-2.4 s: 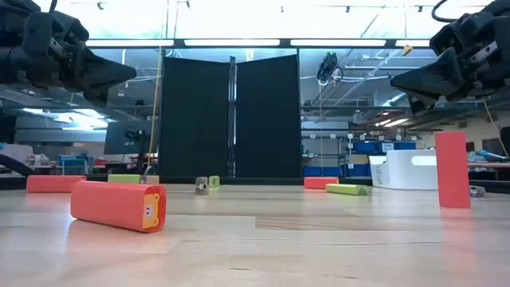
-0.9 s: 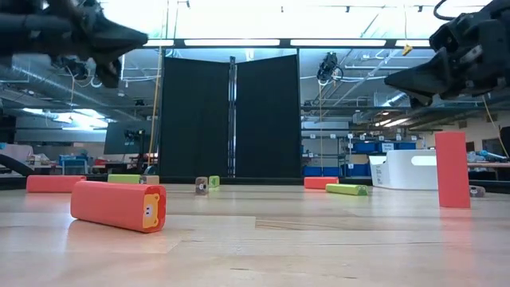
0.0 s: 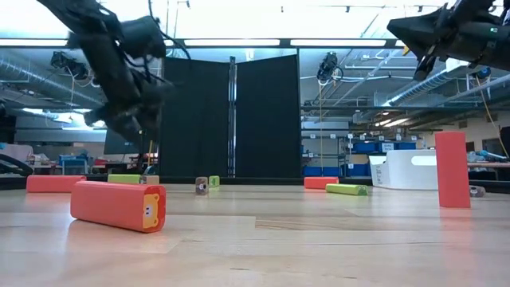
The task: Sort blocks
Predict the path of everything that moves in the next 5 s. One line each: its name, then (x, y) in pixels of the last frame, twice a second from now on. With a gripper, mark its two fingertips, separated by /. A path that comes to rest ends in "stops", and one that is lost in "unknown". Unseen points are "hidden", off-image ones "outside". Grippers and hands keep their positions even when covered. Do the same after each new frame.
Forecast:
brown block: (149, 181) (149, 181) (150, 181) (164, 173) (230, 138) (326, 116) (373, 114) (377, 102) (381, 115) (391, 108) (418, 77)
robot's left gripper: (143, 150)/(160, 146) (139, 174)/(166, 172) (141, 190)/(165, 189) (151, 191)/(157, 191) (241, 132)/(246, 129) (347, 101)/(352, 97) (381, 116)/(384, 111) (377, 85)/(381, 81) (384, 110)/(388, 106) (401, 103)/(405, 99) (439, 68)/(444, 64)
robot's right gripper: (388, 23)/(387, 26) (391, 18)/(389, 21) (391, 17)/(389, 20) (391, 17)/(389, 20) (395, 9)/(393, 12) outside outside outside outside outside outside

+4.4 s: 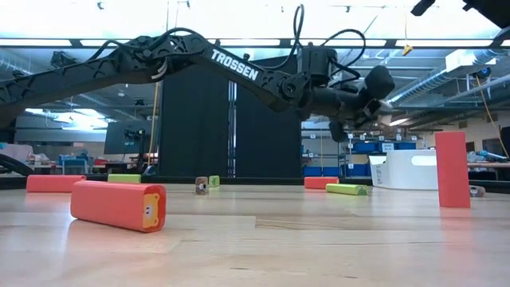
brown block: (386, 114) (413, 83) (408, 34) hidden (297, 2) (192, 16) hidden hidden hidden hidden hidden
robot's left gripper: (390, 112)/(394, 108) (444, 65)/(449, 59) (423, 25)/(430, 21) outside outside (214, 10)/outside outside outside outside (94, 21)/outside (164, 31)/outside
robot's right gripper: outside outside outside outside outside outside outside (339, 8)/(337, 12) (390, 27)/(368, 48) (460, 98)/(429, 106) (471, 158)/(436, 154)

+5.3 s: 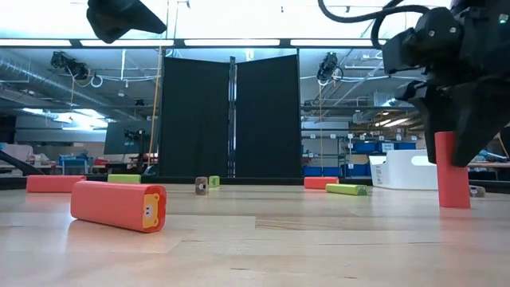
red block: (453, 170) (427, 143) (411, 102) (420, 136) hidden hidden hidden hidden hidden hidden hidden
green block: (214, 182) (214, 182) (214, 182) (214, 182) (214, 182) (214, 182) (214, 182) (215, 181) (255, 158) (372, 91) hidden
robot's left gripper: (166, 32)/outside (180, 44)/(184, 12) (208, 71)/(222, 57) (208, 93)/(222, 83) (206, 132)/(221, 125) (210, 160)/(229, 157) (205, 175)/(225, 174) (211, 188)/(224, 187) (235, 173)/(240, 172) (370, 91)/(375, 84) outside
robot's right gripper: (457, 172)/(435, 167) (427, 141)/(421, 140) (406, 93)/(408, 90) (412, 124)/(417, 120) (380, 105)/(396, 102) (361, 74)/(372, 80) (357, 65)/(367, 73) (352, 52)/(360, 63) (350, 19)/(354, 36) outside outside

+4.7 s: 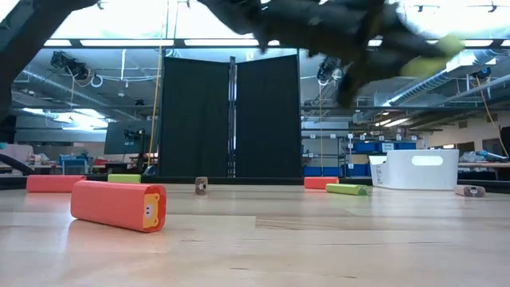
robot's left gripper: (451, 60)/(458, 50) outside outside outside outside outside outside (285, 4)/(285, 3) (203, 5)/(203, 3) (202, 10)/(202, 8) (202, 11)/(202, 9)
robot's right gripper: outside outside outside outside outside outside outside (334, 26)/(337, 40) (291, 119)/(304, 122) (314, 143)/(330, 145) (307, 165)/(327, 163)

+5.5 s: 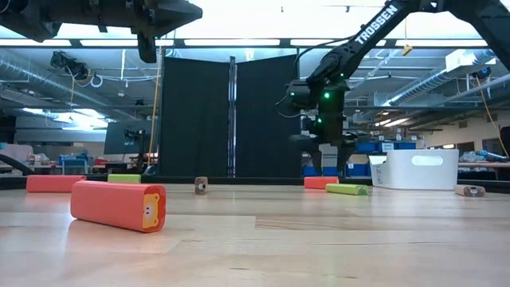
brown block: hidden hidden (316, 175) (242, 123) (141, 46) hidden hidden hidden hidden hidden hidden
robot's left gripper: (203, 14)/(204, 11) (204, 12)/(204, 10) (204, 10)/(204, 8) outside outside outside outside outside outside (183, 61)/(186, 56) (201, 110)/(219, 99)
robot's right gripper: (317, 174)/(338, 171) (320, 188)/(336, 186) (323, 187)/(328, 186) (239, 143)/(244, 145) (146, 17)/(151, 26) outside outside outside outside/(88, 17) (279, 21)/(289, 30) (329, 30)/(340, 34)

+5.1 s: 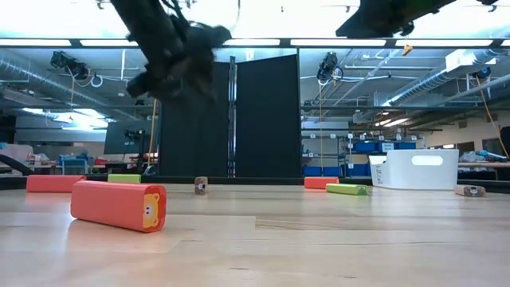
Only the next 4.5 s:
red block: (56, 184) (56, 184) (56, 184) (56, 184) (54, 184) (80, 176) (224, 99) (305, 98) (363, 121) (384, 131)
robot's left gripper: (196, 122)/(217, 113) (163, 142)/(186, 142) (84, 142)/(70, 148) (65, 164)/(41, 174) (58, 188)/(35, 200) (76, 187)/(73, 189) (239, 102)/(241, 102) (330, 82)/(334, 78) (392, 108)/(395, 104) (383, 127)/(387, 123)
robot's right gripper: (337, 32)/(348, 35) (360, 28)/(370, 34) (358, 30)/(368, 35) (356, 27)/(365, 33) (356, 27)/(365, 33) (356, 26)/(365, 32) outside/(365, 8) outside stops

